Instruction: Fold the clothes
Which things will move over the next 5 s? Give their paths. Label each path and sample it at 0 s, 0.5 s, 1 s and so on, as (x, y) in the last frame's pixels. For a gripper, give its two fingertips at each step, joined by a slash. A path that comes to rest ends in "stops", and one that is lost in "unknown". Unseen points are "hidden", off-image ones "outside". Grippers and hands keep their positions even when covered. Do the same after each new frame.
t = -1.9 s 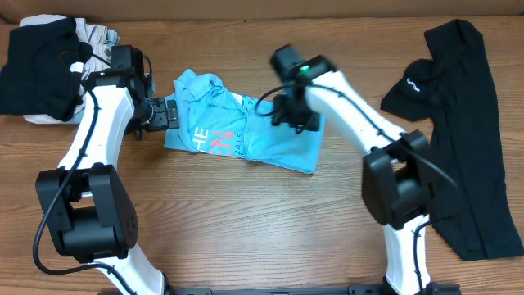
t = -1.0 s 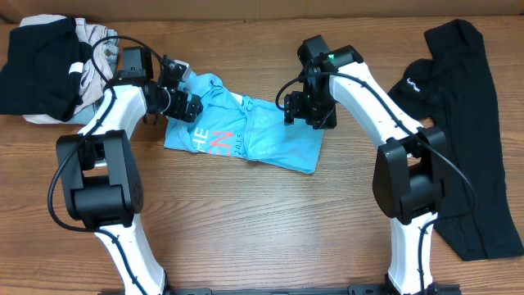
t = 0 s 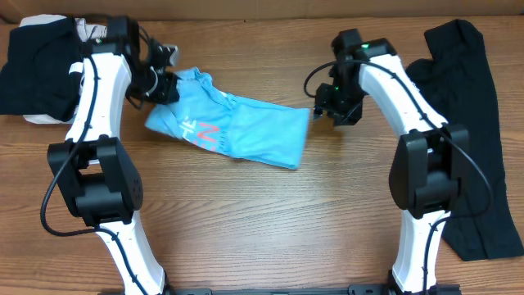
light blue printed T-shirt: (228, 122) (228, 127) (252, 136) (267, 141) (267, 141) (256, 137) (239, 131) (222, 128) (218, 126) (216, 124) (206, 116)
robot's left gripper: (175, 97)/(176, 97) (203, 100)/(204, 101) (277, 115)/(289, 128) (266, 106)/(296, 124) (230, 95)/(261, 116) (240, 135)/(265, 156) (206, 134)/(237, 151) (185, 104)/(219, 119) (235, 112)/(267, 130) (225, 127)/(251, 141) (225, 131)/(227, 132)
robot's right gripper: (314, 118)/(334, 124) (348, 103)/(367, 111) (365, 101)/(384, 111) (360, 100)/(378, 110) (332, 96)/(352, 105) (344, 96)/(364, 106) (349, 100)/(370, 110) (350, 100)/(372, 110) (352, 100)/(377, 111) stops

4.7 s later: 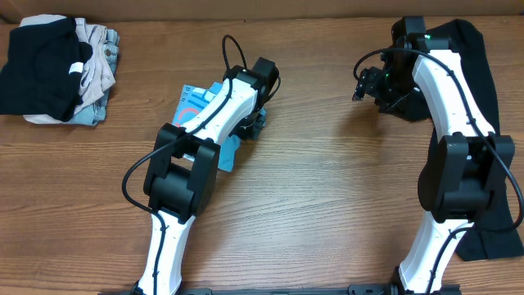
light blue printed T-shirt: (215, 123) (200, 111) (166, 67) hidden hidden (15, 45) (43, 60) stops
robot's left gripper: (233, 131)/(238, 133) (207, 110)/(209, 110) (155, 57)/(157, 57) (34, 12)/(37, 12) outside outside (64, 60)/(104, 57) (84, 56)/(124, 52) (129, 48)/(168, 39) (140, 47)/(179, 39) (140, 47)/(179, 39)
robot's right gripper: (354, 100)/(379, 110) (354, 101)/(379, 111) (354, 102)/(379, 112) (354, 107)/(380, 118) (355, 110)/(380, 121) (355, 110)/(380, 121) (353, 106)/(379, 117) (355, 100)/(385, 111) (385, 105)/(438, 116) (408, 144)/(465, 152) (411, 134)/(469, 143)

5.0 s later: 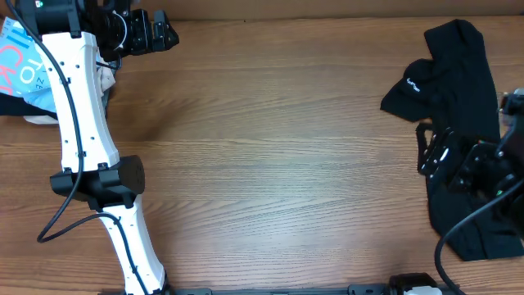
robot's left gripper: (140, 47)/(179, 39) (140, 47)/(179, 39) (140, 48)/(179, 39) (140, 47)/(179, 39) (140, 47)/(179, 39) (141, 47)/(179, 39) (153, 102)/(194, 93) (120, 138)/(174, 143) (132, 151)/(183, 161) (141, 161)/(190, 172) (152, 170)/(196, 179)
robot's right gripper: (411, 134)/(469, 143) (414, 126)/(465, 129) (387, 158)/(429, 158) (384, 165)/(423, 168) stops

